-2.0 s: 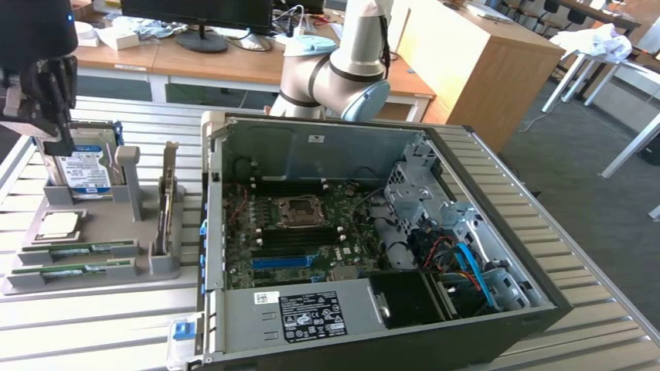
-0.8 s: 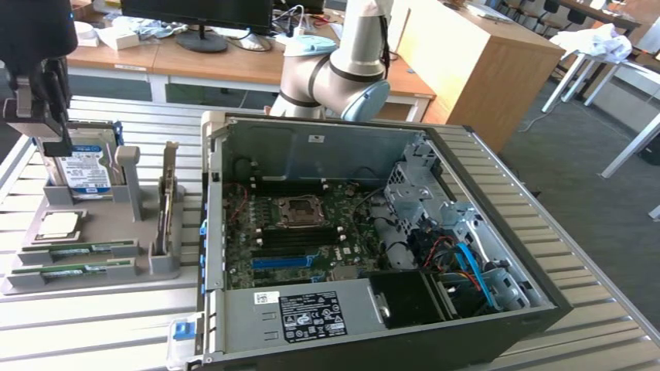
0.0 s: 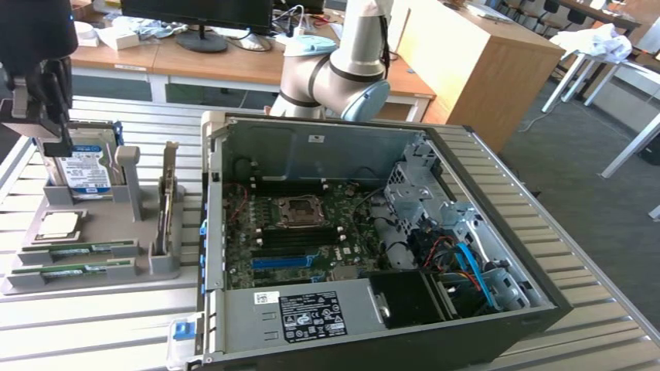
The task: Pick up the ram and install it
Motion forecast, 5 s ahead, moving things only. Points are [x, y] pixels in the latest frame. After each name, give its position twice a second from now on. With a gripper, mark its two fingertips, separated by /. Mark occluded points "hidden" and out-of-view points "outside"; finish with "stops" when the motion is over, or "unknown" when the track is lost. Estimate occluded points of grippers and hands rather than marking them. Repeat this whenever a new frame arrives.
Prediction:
gripper: [61, 154]/[61, 154] [62, 154]/[61, 154] [62, 154]/[62, 154] [62, 155]/[62, 155] [62, 155]/[62, 155] [66, 126]/[45, 174] [66, 126]/[45, 174] [66, 126]/[45, 174] [66, 126]/[45, 174] [66, 132]/[48, 173] [65, 141]/[52, 170]

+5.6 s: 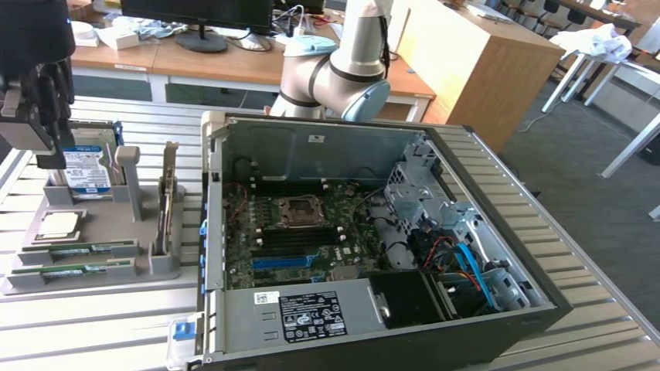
gripper: [63, 147]/[55, 167] [63, 147]/[55, 167] [63, 147]/[55, 167] [63, 147]/[55, 167] [62, 150]/[56, 164] [63, 152]/[57, 167] [65, 157]/[59, 171] [66, 161]/[60, 176] [67, 165]/[62, 179] [69, 168]/[63, 182] [70, 172]/[64, 186]

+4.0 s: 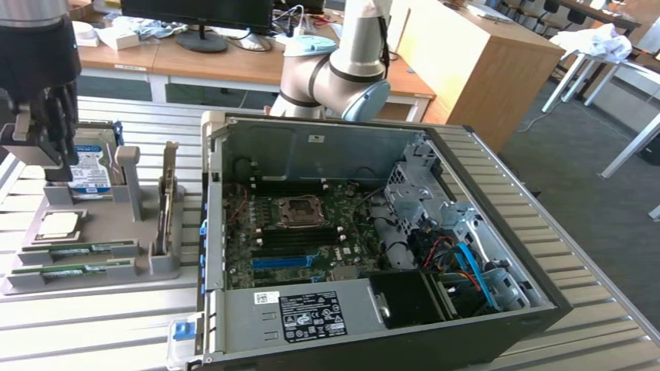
gripper: [67, 165]/[62, 179] [69, 168]/[63, 182] [70, 172]/[64, 186] [71, 175]/[65, 189] [72, 178]/[67, 192] [73, 180]/[68, 195] [74, 183]/[68, 197] [74, 185]/[69, 199] [76, 188]/[71, 203] [77, 192]/[72, 207] [78, 196]/[73, 210]

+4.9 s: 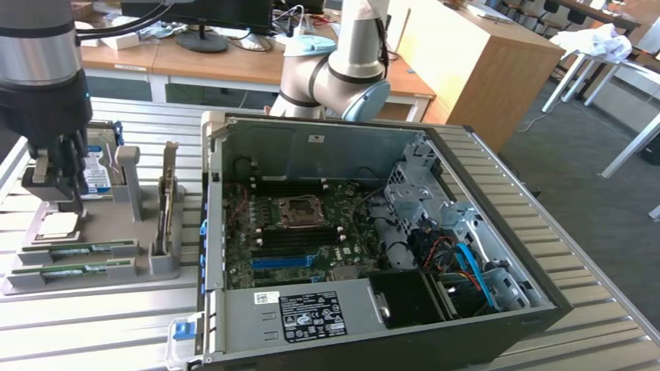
gripper: [78, 195]/[73, 209] [79, 198]/[74, 212] [80, 201]/[75, 215] [81, 203]/[76, 218] [82, 206]/[77, 220] [83, 209]/[78, 223] [84, 212]/[79, 226] [85, 215]/[81, 229] [86, 218]/[82, 232] [87, 220]/[83, 235] [88, 223]/[83, 237]

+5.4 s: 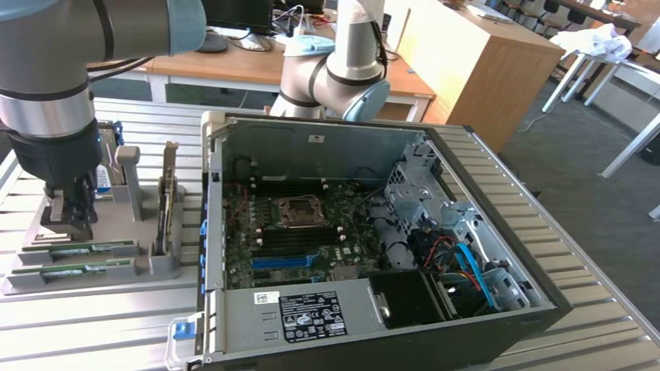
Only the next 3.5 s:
gripper: [88, 224]/[84, 238] [88, 224]/[84, 238] [88, 224]/[84, 239] [86, 228]/[82, 243] [85, 233]/[80, 248] [84, 236]/[79, 251] stops

